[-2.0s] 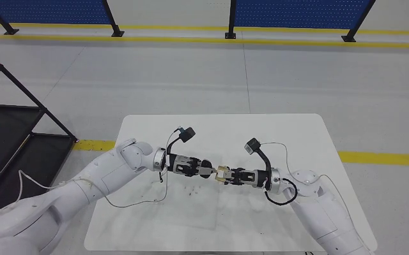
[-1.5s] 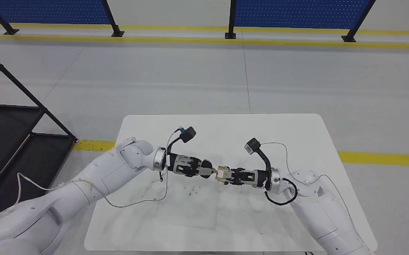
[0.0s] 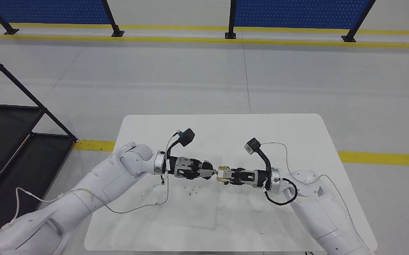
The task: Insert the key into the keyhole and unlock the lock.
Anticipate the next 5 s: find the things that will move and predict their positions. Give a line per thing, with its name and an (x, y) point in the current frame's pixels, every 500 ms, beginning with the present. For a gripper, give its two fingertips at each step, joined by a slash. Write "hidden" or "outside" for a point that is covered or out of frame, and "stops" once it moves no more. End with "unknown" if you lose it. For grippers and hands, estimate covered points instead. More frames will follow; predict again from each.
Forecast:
robot's left gripper: (214, 173)/(214, 173) (215, 174)/(215, 174) (215, 173)/(215, 174) (217, 173)/(217, 173) (218, 172)/(218, 173) (218, 174)/(218, 174) (216, 174)/(216, 175) (213, 175)/(213, 175) (212, 175)/(212, 175) (212, 167)/(210, 182) (211, 166)/(208, 184)

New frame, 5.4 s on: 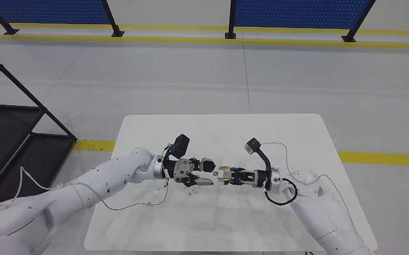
robot's left gripper: (214, 164)/(211, 187) (216, 170)/(214, 181) (216, 175)/(216, 176) stops

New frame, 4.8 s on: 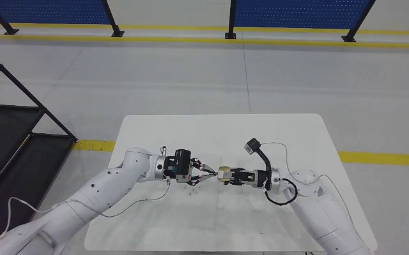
brass padlock: (226, 175) (226, 175) (226, 175) (226, 175) (234, 174) (242, 173) (246, 183) (245, 184) (244, 183) (239, 180) (236, 179)
small silver key: (217, 173) (217, 173) (217, 173) (217, 173) (225, 173) (233, 172) (239, 182) (239, 185) stops
robot's left gripper: (216, 175)/(216, 176) (216, 175)/(216, 176) (216, 173)/(216, 175) (191, 147)/(191, 191) (181, 146)/(183, 192) stops
robot's right gripper: (217, 174)/(217, 174) (217, 174)/(217, 174) (217, 174)/(217, 174) (217, 174)/(217, 174) (217, 174)/(217, 174) (233, 173)/(233, 174) (238, 184)/(239, 184) (239, 185)/(239, 186) (241, 184)/(241, 185) (235, 182)/(246, 188) (232, 174)/(255, 184)

